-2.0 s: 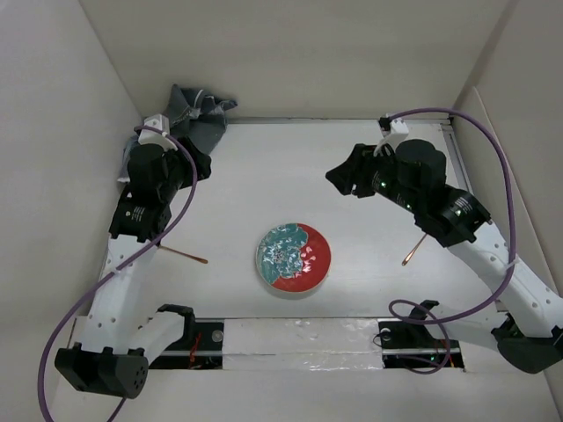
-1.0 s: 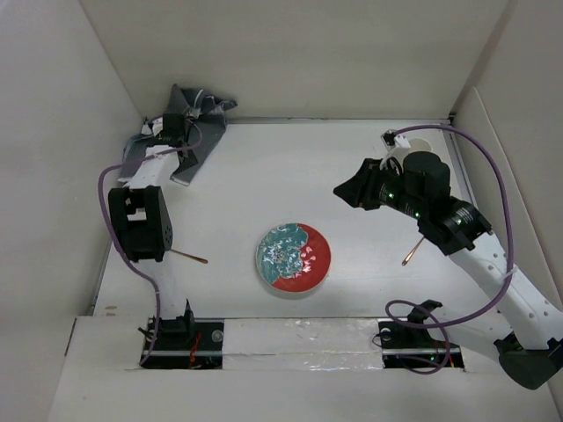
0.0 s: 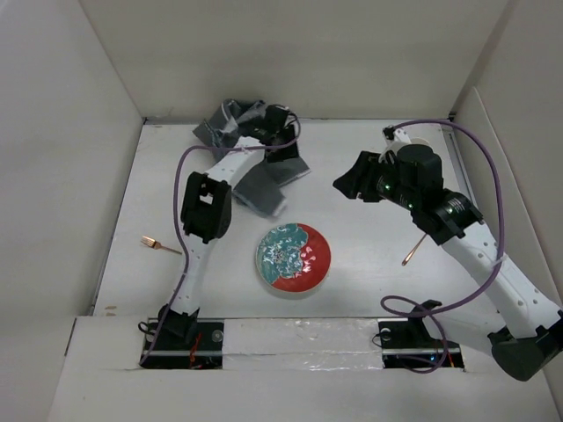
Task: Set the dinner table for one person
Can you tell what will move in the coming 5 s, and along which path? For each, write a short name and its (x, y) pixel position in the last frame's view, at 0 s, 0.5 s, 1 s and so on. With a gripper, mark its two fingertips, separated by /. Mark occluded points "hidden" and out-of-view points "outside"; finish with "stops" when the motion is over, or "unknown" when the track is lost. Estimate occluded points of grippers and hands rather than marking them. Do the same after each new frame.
grey striped cloth placemat: (252, 158) (277, 164) (283, 165) (284, 165) (278, 167) (267, 168) (265, 168) (265, 168) (265, 168) (264, 167) (258, 153)
robot's left gripper: (282, 159)/(296, 156) (225, 142)/(239, 136) (209, 157)/(230, 139) (230, 146)/(242, 135) (241, 159)/(243, 158) (276, 181)/(301, 174) (178, 165)/(194, 146) (180, 181)/(190, 157) (182, 166)/(188, 147) (187, 159)/(187, 157) (178, 112)/(179, 109)
robot's right gripper: (334, 182)/(347, 182) (332, 191)/(332, 191) (323, 194)/(336, 197) (317, 210)/(336, 216) (313, 195)/(313, 195) (331, 124)/(346, 135) (314, 195)/(320, 197) (295, 208)/(312, 211) (277, 207)/(295, 206) (285, 212)/(285, 212) (324, 150)/(324, 150)

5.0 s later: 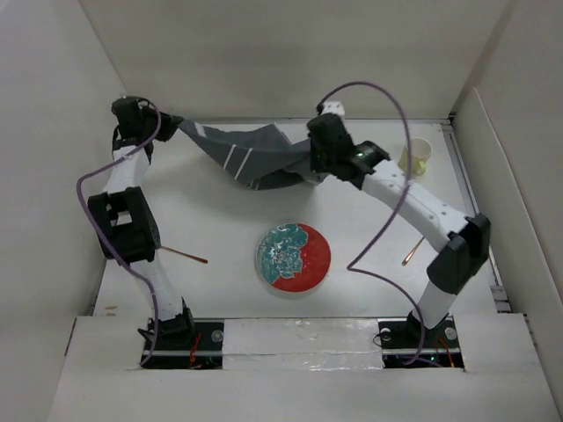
grey striped cloth placemat: (257, 156) (274, 120) (274, 137) (273, 105) (274, 152) (275, 166) (275, 166) (275, 166) (277, 168) (290, 176) (292, 187)
robot's left gripper: (181, 119)/(181, 117) (144, 37)/(145, 35) (172, 80)/(172, 78) (184, 98)/(185, 97) (204, 196)/(205, 194) (200, 203)/(204, 197) (188, 180)/(202, 167) (198, 226)/(213, 209) (202, 221)/(209, 212) (210, 221)/(212, 219) (212, 237)/(213, 235)
robot's right gripper: (318, 159)/(318, 159) (388, 78)/(388, 78) (353, 75)/(353, 75) (366, 92)/(366, 92) (355, 195)/(358, 195) (357, 209)/(368, 212) (360, 203)/(372, 210) (359, 201)/(364, 207) (361, 201)/(361, 201) (373, 220)/(373, 220) (378, 232)/(378, 232)

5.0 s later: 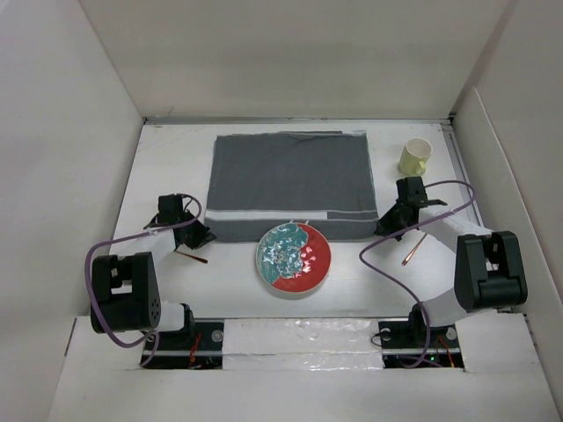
red and teal plate: (294, 258) (294, 258) (294, 258) (295, 257) (298, 257) (294, 229) (286, 194) (285, 180) stops
robot's left gripper: (212, 237)/(213, 235) (201, 235)/(212, 225) (240, 194)/(242, 193) (246, 185)/(261, 187) (240, 165)/(261, 168) (244, 134)/(266, 136) (244, 156)/(265, 158) (245, 163)/(265, 164) (246, 165)/(249, 165) (251, 171)/(263, 173) (250, 171)/(262, 173)
robot's right gripper: (378, 232)/(378, 232) (381, 224)/(390, 231) (333, 245)/(346, 252) (318, 260)/(325, 264) (319, 260)/(319, 260) (313, 183)/(313, 183) (305, 180)/(305, 180) (305, 186)/(313, 193) (373, 151)/(373, 151) (433, 138)/(443, 147) (429, 158)/(429, 158)

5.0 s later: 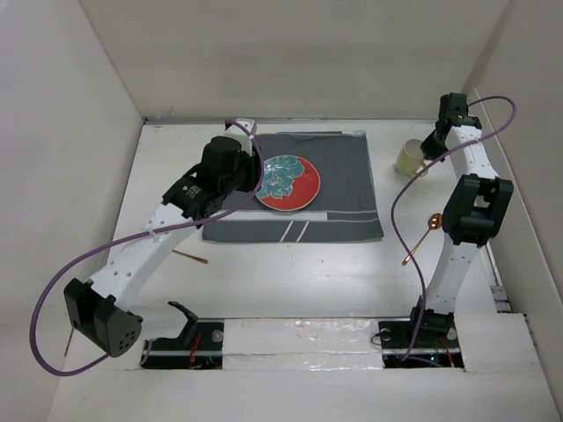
yellow-green mug: (412, 158) (406, 149) (353, 121) (354, 139) stops
copper spoon: (423, 238) (423, 238) (423, 238) (423, 238) (423, 238) (423, 238) (423, 238) (422, 236) (423, 220) (357, 191) (336, 185)
robot's left gripper: (250, 171)/(262, 173) (248, 171)/(260, 173) (248, 171)/(260, 173) (247, 172)/(260, 174) (253, 173)/(259, 174) (275, 199)/(283, 203) (284, 202)/(294, 206) (273, 196)/(283, 200) (266, 194)/(277, 198) (239, 178)/(254, 176) (220, 193)/(241, 185)
robot's right gripper: (429, 158)/(429, 158) (423, 148)/(423, 148) (371, 118)/(371, 118) (368, 135)/(368, 135) (390, 134)/(390, 134) (423, 226)/(430, 235) (419, 237)/(423, 242) (424, 235)/(424, 236) (425, 224)/(425, 224) (360, 187)/(360, 187) (336, 183)/(336, 183)

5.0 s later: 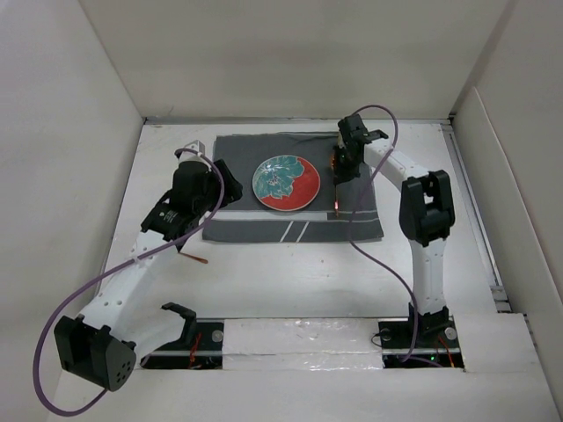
copper fork: (174, 251) (174, 251) (174, 251) (174, 251) (174, 251) (175, 251) (189, 205) (237, 190) stops
robot's left gripper: (220, 193)/(241, 185) (217, 195)/(237, 187) (191, 216)/(193, 214) (173, 250)/(181, 235) (171, 265)/(177, 252) (169, 251)/(170, 249) (178, 204)/(180, 202) (237, 183)/(239, 183) (233, 183)/(235, 183) (237, 180)/(239, 180) (232, 185)/(240, 186)
robot's right gripper: (335, 183)/(335, 183) (333, 184)/(340, 185) (332, 182)/(332, 182) (328, 232)/(330, 232) (322, 244)/(324, 244) (326, 244)/(328, 244) (334, 235)/(336, 235) (352, 220)/(354, 220) (359, 219)/(361, 220) (358, 220)/(360, 221) (360, 216)/(363, 217)

